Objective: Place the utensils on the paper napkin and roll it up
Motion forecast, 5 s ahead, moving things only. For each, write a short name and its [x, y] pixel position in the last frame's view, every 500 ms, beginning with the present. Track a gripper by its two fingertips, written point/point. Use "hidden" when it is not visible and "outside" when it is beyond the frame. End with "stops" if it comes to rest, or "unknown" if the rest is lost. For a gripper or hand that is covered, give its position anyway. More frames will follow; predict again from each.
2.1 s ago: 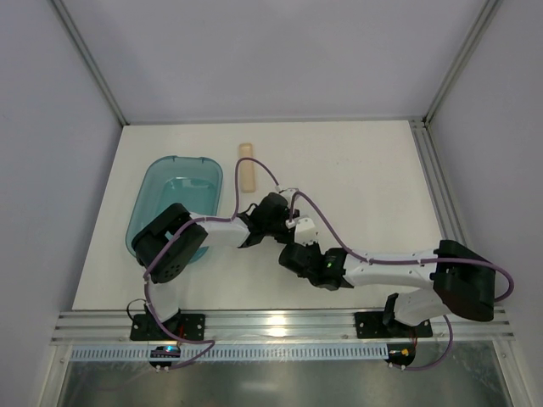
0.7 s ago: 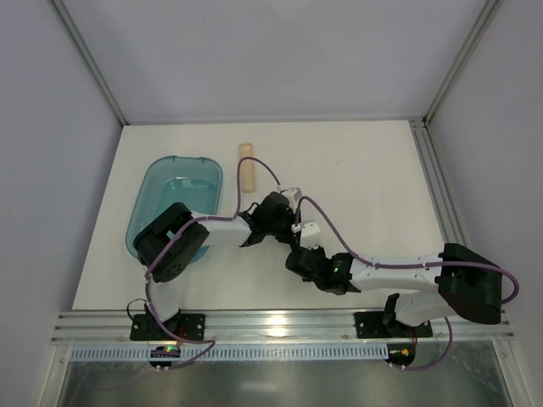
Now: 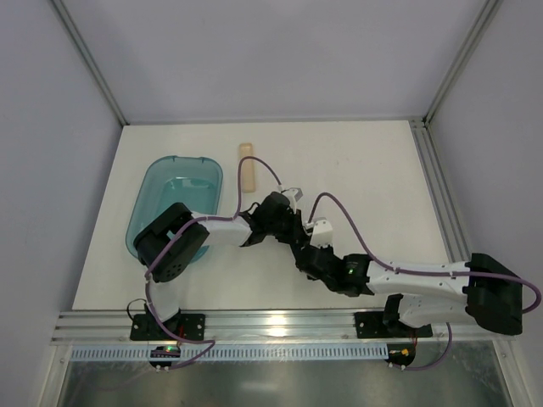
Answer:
robot's right gripper: [308, 262]/[311, 261] [301, 264]/[308, 262] [299, 263]/[306, 260] [297, 263]/[304, 260] [299, 263]/[300, 262] [307, 264]/[307, 264] [311, 264]/[315, 264] [315, 263]/[319, 262] [318, 261]/[321, 261] [328, 243]/[331, 243] [321, 252]/[324, 252]

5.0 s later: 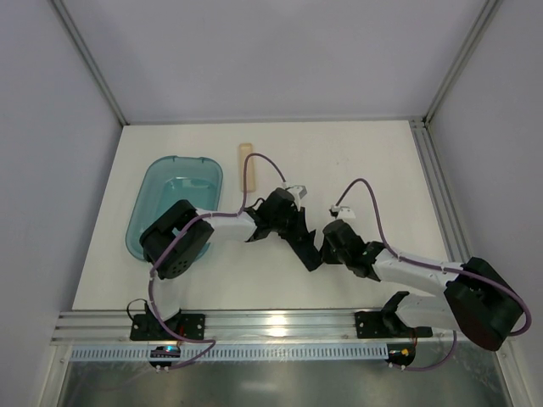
robot's left gripper: [307, 238]/[310, 238] [308, 239]/[311, 240] [308, 239]/[311, 240] [308, 239]/[310, 239] [308, 239]/[310, 239] [308, 239]/[310, 239] [306, 238]/[310, 239] [301, 230]/[305, 231] [300, 258]/[303, 259] [307, 265]/[309, 266] [311, 269]/[314, 271]
robot's right gripper: [321, 252]/[323, 252] [316, 250]/[321, 252] [318, 233]/[329, 240] [317, 236]/[325, 243] [313, 235]/[320, 242] [312, 236]/[316, 240] [313, 240]/[313, 240] [320, 243]/[320, 243] stops

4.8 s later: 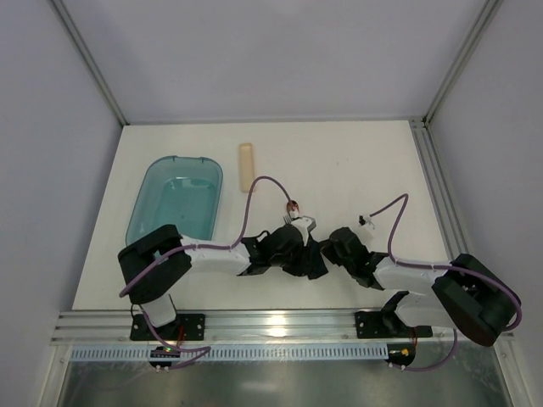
robot's right gripper: [321, 244]/[321, 244] [320, 243]/[320, 243] [330, 252]/[334, 255] [330, 257]/[331, 258] [325, 264]/[326, 264] [319, 267]/[320, 268] [329, 254]/[330, 255] [311, 256]/[312, 256] [318, 265]/[319, 265] stops

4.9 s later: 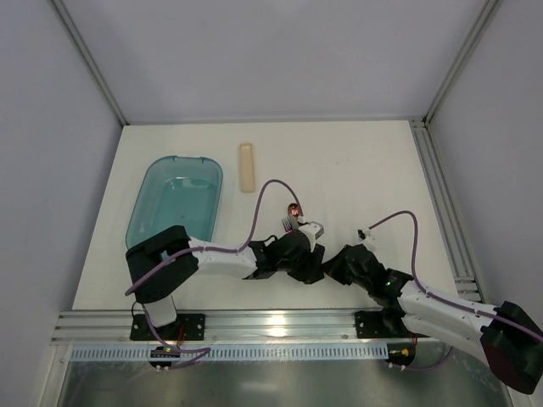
black paper napkin: [307, 255] [306, 257] [304, 259] [304, 260] [305, 261] [304, 260] [300, 256] [294, 244] [295, 243] [297, 245] [298, 247]
copper spoon: [302, 239] [301, 241] [301, 243] [301, 244] [301, 245] [300, 244] [298, 240] [293, 229] stops
iridescent fork: [297, 248] [296, 250] [296, 252] [296, 253] [296, 254] [295, 254] [292, 249] [288, 236] stops
silver knife: [300, 246] [300, 248] [299, 250] [299, 252] [300, 253] [299, 252] [296, 248] [292, 236] stops
robot's left gripper: [314, 274]/[317, 275] [313, 276]/[315, 277] [305, 279]/[308, 281] [307, 283]/[309, 285] [307, 283]/[310, 285] [307, 283]/[310, 285] [297, 274]/[300, 276] [287, 248]/[293, 251] [292, 261]/[296, 263] [294, 262]/[297, 264] [297, 265]/[300, 267]
robot's right gripper: [321, 267]/[321, 267] [325, 246]/[331, 249] [303, 238]/[314, 238] [301, 246]/[313, 244] [302, 253]/[311, 252] [307, 256]/[309, 256] [301, 252]/[301, 252] [297, 237]/[297, 237] [295, 237]/[298, 239] [302, 240]/[303, 240] [302, 236]/[313, 238]

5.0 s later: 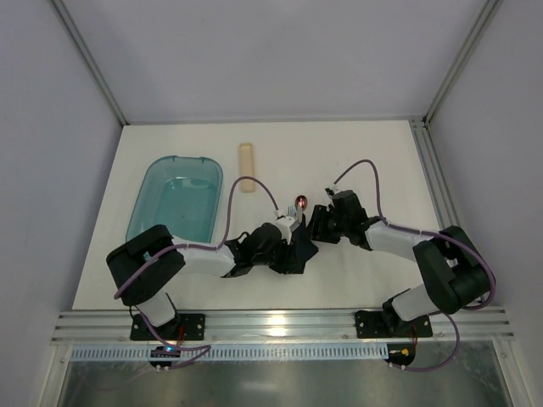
robot's left gripper: [297, 265]/[300, 267] [298, 266]/[301, 267] [297, 266]/[301, 268] [294, 267]/[298, 269] [293, 267]/[297, 270] [277, 241]/[288, 245] [269, 245]/[282, 247] [270, 254]/[283, 257] [281, 255]/[292, 259] [287, 261]/[295, 266] [290, 264]/[294, 266]
robot's right gripper: [302, 236]/[313, 238] [294, 232]/[307, 231] [289, 234]/[301, 233] [289, 238]/[297, 237] [291, 239]/[291, 239] [289, 242]/[289, 242] [292, 244]/[292, 244] [291, 238]/[291, 238] stops

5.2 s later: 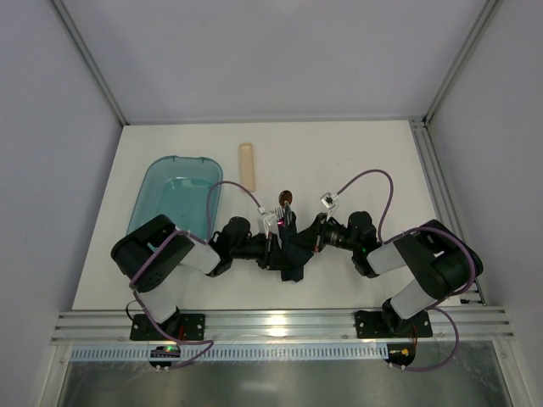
black paper napkin: [294, 249] [294, 250] [294, 251] [294, 250] [293, 247] [291, 242] [289, 239] [288, 239] [287, 233] stops
copper spoon: [288, 229] [288, 231] [288, 231] [288, 231] [288, 227] [289, 223] [288, 220] [288, 220] [284, 215] stops
iridescent fork: [286, 241] [285, 242] [285, 243] [284, 243] [284, 240] [285, 235] [284, 232] [284, 233] [281, 228] stops
silver knife: [289, 238] [289, 240] [289, 240] [289, 240] [289, 237] [289, 233] [289, 230] [288, 230] [285, 225] stops
robot's left gripper: [291, 264]/[293, 266] [289, 261]/[296, 265] [292, 258]/[298, 263] [296, 262]/[297, 263] [295, 262]/[296, 262] [296, 255]/[296, 256] [294, 252]/[295, 253] [294, 253]/[296, 254] [290, 247]/[292, 248] stops
robot's right gripper: [289, 238]/[289, 238] [288, 239]/[288, 239] [288, 241]/[288, 241] [288, 240]/[288, 240] [290, 234]/[292, 233] [305, 233]/[310, 232] [299, 244]/[304, 243] [292, 242]/[298, 241] [292, 251]/[302, 249] [286, 253]/[297, 248] [281, 260]/[292, 254]

